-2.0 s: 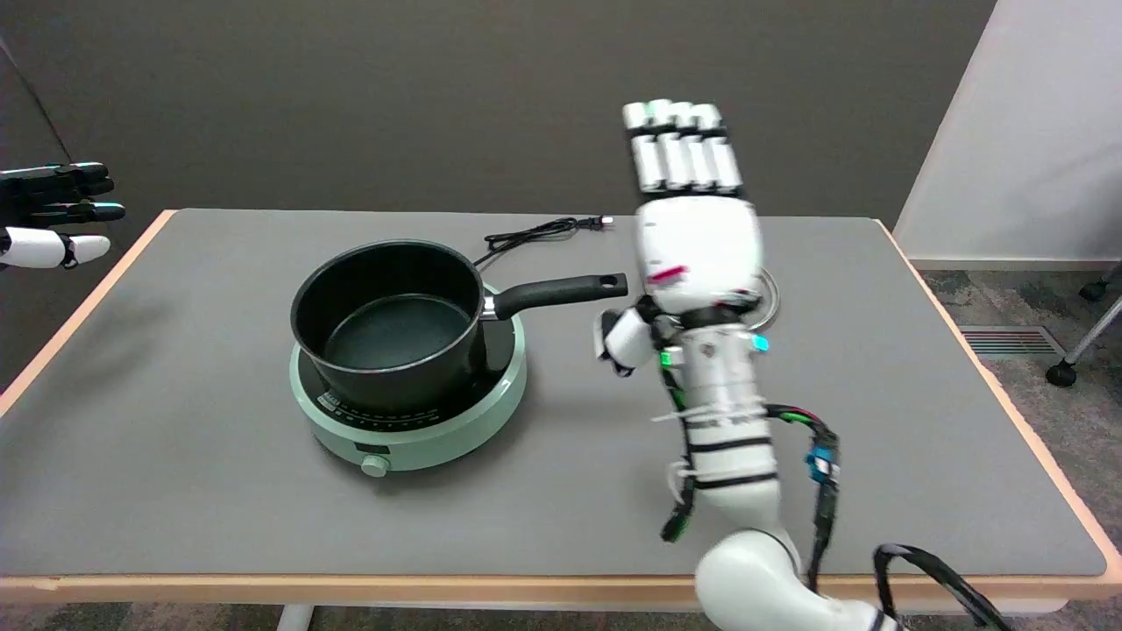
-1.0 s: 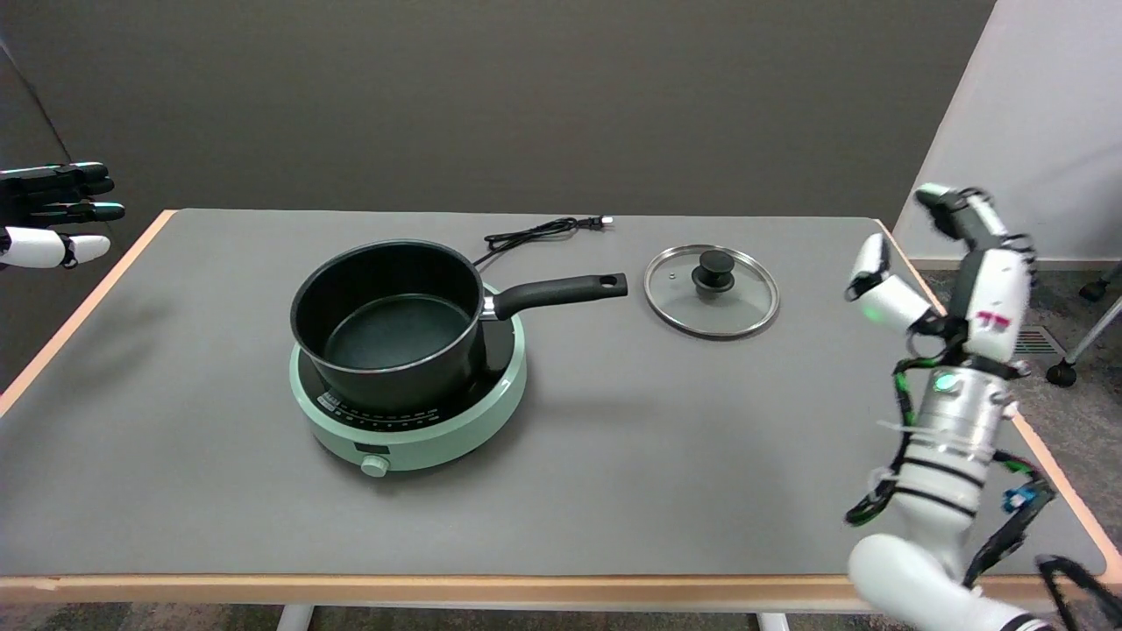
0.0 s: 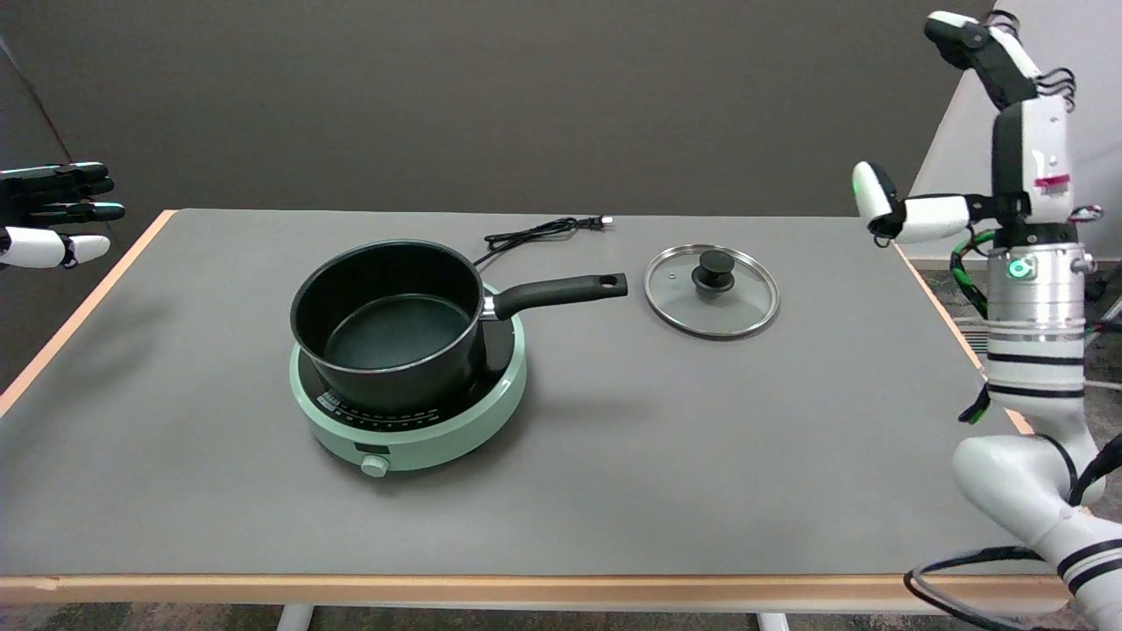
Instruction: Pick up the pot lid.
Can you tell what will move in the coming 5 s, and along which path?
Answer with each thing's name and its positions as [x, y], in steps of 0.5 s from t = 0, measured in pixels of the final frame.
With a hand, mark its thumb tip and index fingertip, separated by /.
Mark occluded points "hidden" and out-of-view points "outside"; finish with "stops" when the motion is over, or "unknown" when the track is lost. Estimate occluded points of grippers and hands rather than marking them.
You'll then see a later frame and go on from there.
right robot hand: [863, 165]/[929, 25] [792, 214]/[838, 4] [749, 233]/[729, 0] [752, 241]/[713, 16] [755, 248]/[697, 33] [755, 255]/[680, 49] [745, 258]/[666, 67] [734, 262]/[663, 77] [736, 274]/[664, 79] [736, 273]/[667, 80] [710, 232]/[674, 123]

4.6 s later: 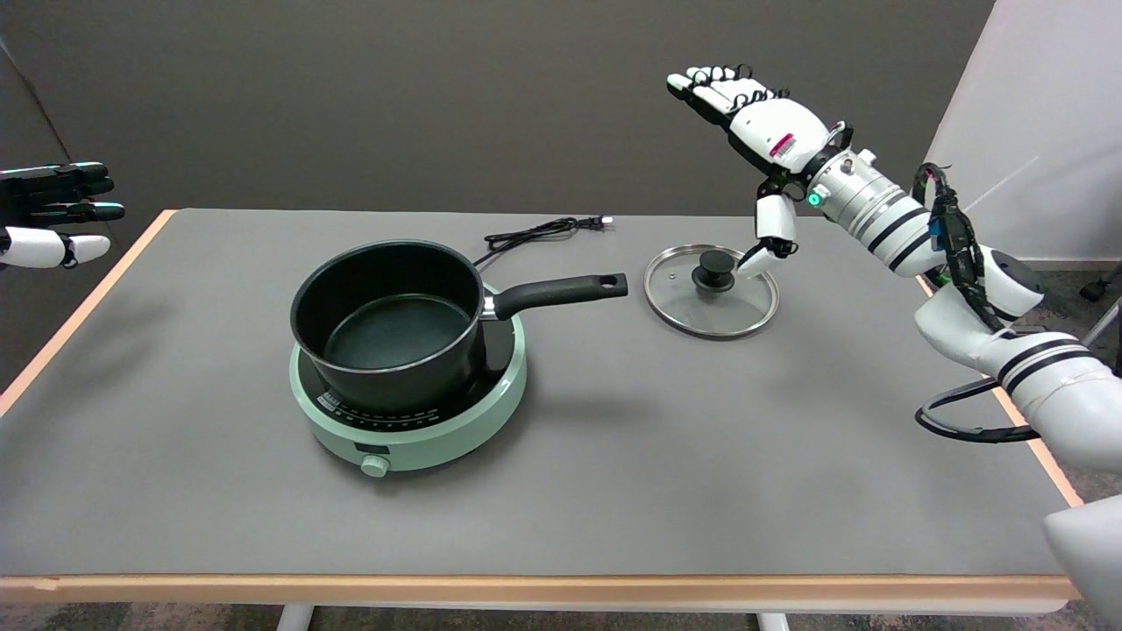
right robot hand: [736, 272]/[668, 81] [703, 222]/[676, 133] [683, 197]/[678, 169] [681, 211]/[675, 183] [684, 236]/[675, 210] [694, 251]/[679, 217] [703, 260]/[689, 222] [708, 265]/[693, 221] [708, 273]/[690, 224] [708, 282]/[689, 236] [713, 287]/[696, 249]

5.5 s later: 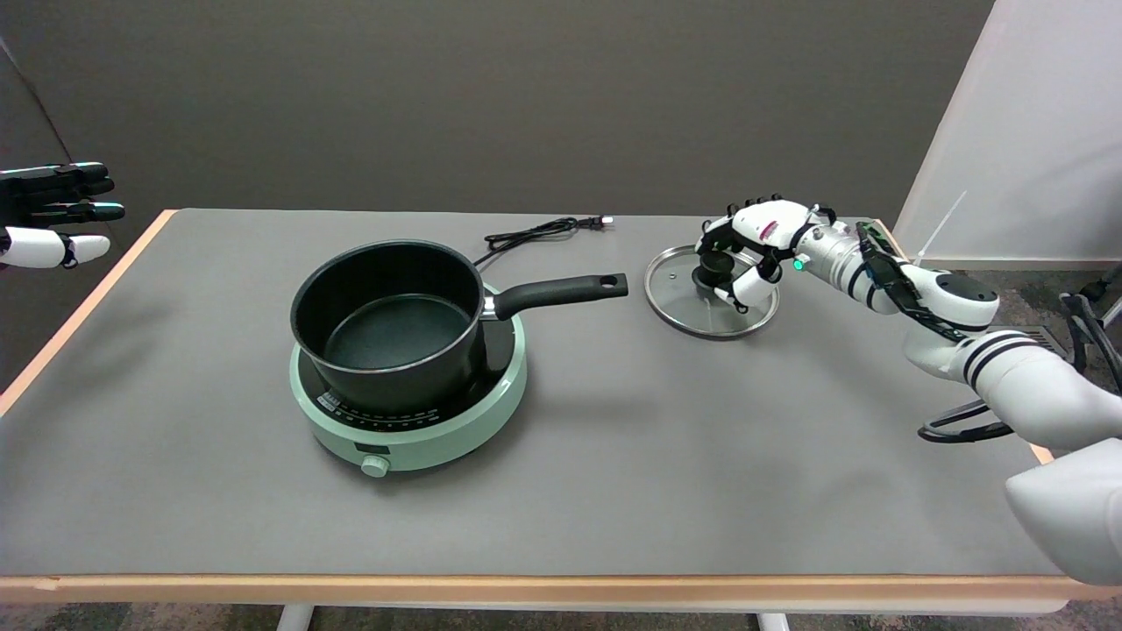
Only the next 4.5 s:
glass pot lid: [710, 291] [715, 294] [715, 294] [712, 294] [708, 293] [702, 284] [694, 265] [678, 232] [647, 175] [622, 140]
right robot hand: [715, 289]/[705, 268] [717, 286]/[712, 275] [713, 286]/[711, 275] [709, 286]/[709, 275] [704, 287]/[704, 273] [698, 282]/[698, 263] [691, 267]/[690, 247] [679, 237]/[678, 216] [653, 184]/[651, 162] [633, 151]/[629, 128]

